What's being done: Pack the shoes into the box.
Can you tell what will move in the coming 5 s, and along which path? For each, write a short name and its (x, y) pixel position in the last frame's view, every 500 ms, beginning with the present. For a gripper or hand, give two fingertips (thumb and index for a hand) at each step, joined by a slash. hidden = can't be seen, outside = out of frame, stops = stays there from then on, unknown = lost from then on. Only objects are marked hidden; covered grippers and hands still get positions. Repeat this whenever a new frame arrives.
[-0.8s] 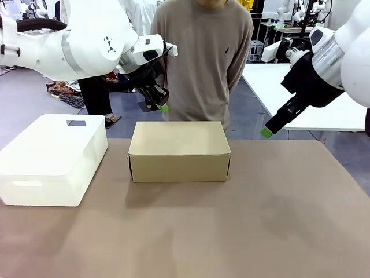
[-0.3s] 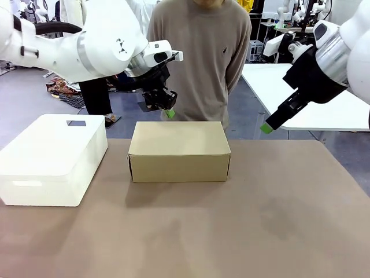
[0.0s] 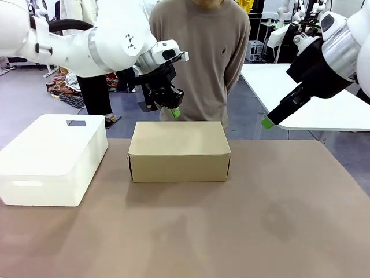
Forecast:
robot's left gripper: (179, 116)/(178, 116) (179, 120)/(179, 120) (182, 127)/(182, 127) (181, 133)/(181, 133) (181, 130)/(181, 130) (176, 116)/(176, 116) (178, 119)/(178, 119) (179, 118)/(178, 118) (173, 115)/(173, 115) (157, 121)/(152, 119) (145, 119)/(131, 110)

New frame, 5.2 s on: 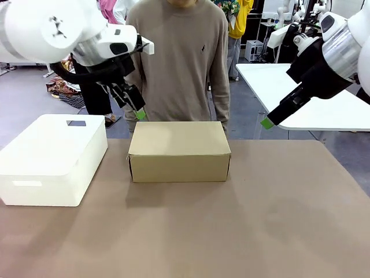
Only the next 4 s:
brown cardboard shoe box: (179, 152) (179, 152) (179, 152) (221, 132) (274, 107) (304, 95) (303, 100) stops
hand on the left: outside (122, 110)/(128, 115) (136, 125)/(129, 141) (191, 115)/(189, 134) (257, 99)/(264, 118) (297, 94)/(309, 111) (293, 99)/(301, 110) (265, 101)/(263, 108) (231, 109)/(224, 115)
hand on the right: outside (240, 118)/(233, 121) (222, 123)/(228, 138) (238, 105)/(245, 120) (263, 81)/(269, 92) (278, 71)/(281, 79) (269, 76)/(269, 83) (257, 74)/(254, 80) outside

